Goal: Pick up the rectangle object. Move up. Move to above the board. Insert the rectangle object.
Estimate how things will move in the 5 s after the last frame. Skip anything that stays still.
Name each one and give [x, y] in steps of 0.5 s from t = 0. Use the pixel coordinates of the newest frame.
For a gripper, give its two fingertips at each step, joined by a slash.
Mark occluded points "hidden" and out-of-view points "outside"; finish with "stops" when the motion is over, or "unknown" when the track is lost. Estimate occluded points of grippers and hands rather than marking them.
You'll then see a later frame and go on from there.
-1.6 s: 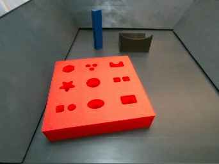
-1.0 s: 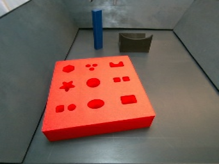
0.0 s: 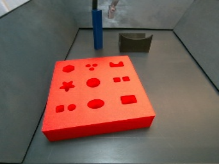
blue rectangular peg: [98, 29] [97, 29] [96, 27] [97, 23] [97, 18] [97, 13] [97, 6] [97, 0] [98, 0] [100, 1] [102, 2]
gripper: [111, 18]/[96, 12] [101, 23]/[93, 19] [100, 22]/[93, 19] [101, 21]/[94, 18] [102, 16]/[95, 13] [101, 0]/outside outside outside outside outside outside

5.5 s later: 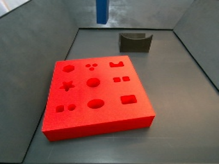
blue rectangular peg: [102, 1] [103, 3] [102, 15] [100, 32] [101, 45] [111, 50] [124, 52] [134, 52] [137, 52] [139, 52] [141, 53]
gripper: outside outside outside [104, 16]/[97, 10] [100, 37]/[99, 29] [112, 40]/[112, 32] [124, 44]/[122, 36] [142, 35]/[136, 28] [144, 44]/[137, 36] [142, 41]/[134, 33] [148, 45]/[139, 36]

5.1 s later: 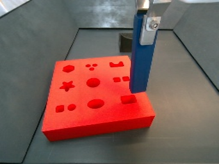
blue rectangular peg: [142, 53] [139, 57] [137, 61] [136, 64] [137, 64] [137, 64] [136, 65] stops
gripper: [148, 45]/[139, 36] [145, 47]/[137, 38] [142, 56]/[134, 46] [141, 58]/[133, 48] [142, 57]/[135, 47] [141, 59]/[134, 49] [140, 60]/[133, 49] [141, 59]/[134, 49] [140, 59]/[133, 49] stops

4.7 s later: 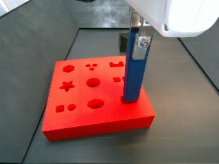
blue rectangular peg: [135, 65] [134, 64] [134, 65] [133, 69] [132, 71] [132, 71] [133, 72] [134, 75] [135, 79] [135, 80] [133, 83]
gripper: [140, 60]/[133, 49] [139, 59]/[133, 49] [139, 59]/[133, 49] [138, 64]/[132, 53] [137, 66]/[131, 55] [137, 66]/[131, 55] [138, 67]/[132, 56] [138, 70]/[132, 59] [139, 75]/[133, 65] [139, 77]/[133, 67] [136, 82]/[131, 72]

